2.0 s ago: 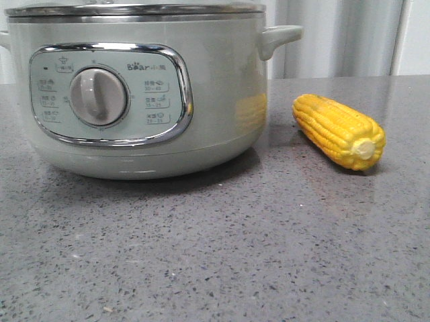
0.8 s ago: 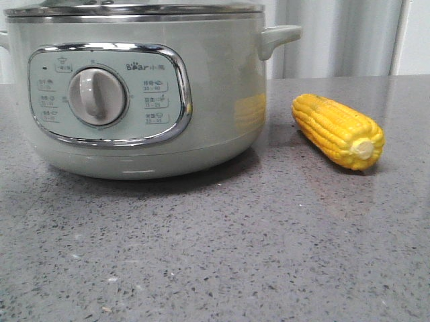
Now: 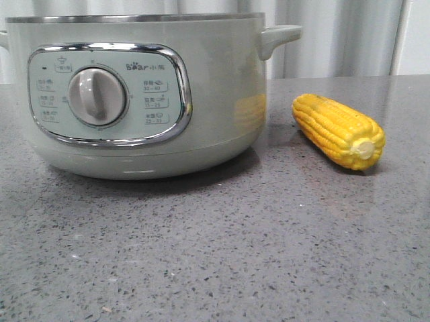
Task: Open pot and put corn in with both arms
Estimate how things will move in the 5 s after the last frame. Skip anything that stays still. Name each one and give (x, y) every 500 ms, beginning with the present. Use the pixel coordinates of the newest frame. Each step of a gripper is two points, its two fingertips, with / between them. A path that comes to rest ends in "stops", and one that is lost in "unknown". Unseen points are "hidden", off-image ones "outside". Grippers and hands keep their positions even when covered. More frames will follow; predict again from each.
yellow corn cob: (339, 131) (339, 131) (339, 131) (339, 131) (339, 131) (339, 131) (339, 131) (339, 131) (338, 131) (350, 119) (404, 68)
right gripper: outside outside outside outside outside outside outside (342, 107)/(407, 119) (334, 123)/(396, 126) (340, 134)/(390, 124) (408, 85)/(429, 77)

